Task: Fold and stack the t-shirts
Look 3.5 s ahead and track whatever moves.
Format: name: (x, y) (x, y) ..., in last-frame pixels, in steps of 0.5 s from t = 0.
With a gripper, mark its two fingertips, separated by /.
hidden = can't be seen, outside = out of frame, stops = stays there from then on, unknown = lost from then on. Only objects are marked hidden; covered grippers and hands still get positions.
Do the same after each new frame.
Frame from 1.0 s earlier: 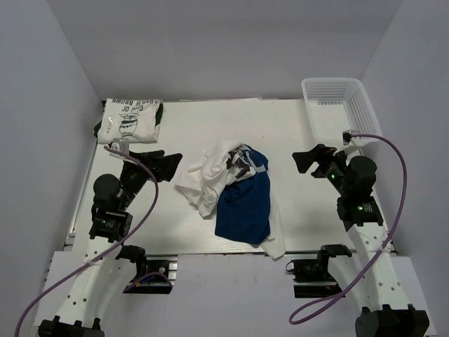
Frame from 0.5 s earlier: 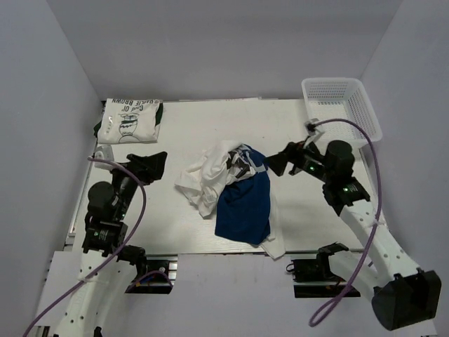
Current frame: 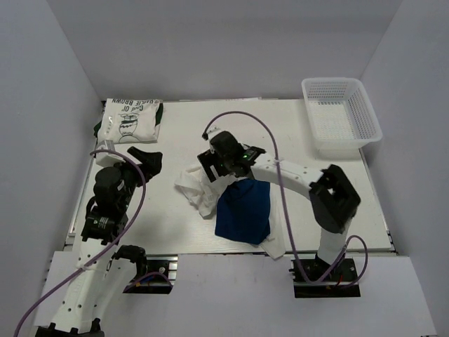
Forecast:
white t-shirt with black print: (215, 176) (230, 150) (271, 70) (339, 53) (345, 95) (338, 116) stops
robot's left gripper: (141, 164)/(159, 153) (137, 168)/(154, 154) (134, 172)/(151, 156) (132, 171)/(149, 155) (134, 171)/(151, 155) (136, 173)/(154, 157) (145, 176)/(162, 162) (149, 178)/(167, 164)
robot's right gripper: (210, 173)/(228, 161) (223, 153)/(223, 153) (283, 25)/(284, 25) (381, 2)/(381, 2) (370, 64)/(370, 64) (331, 95)/(354, 98) (249, 137)/(270, 130) (255, 154)/(255, 154)

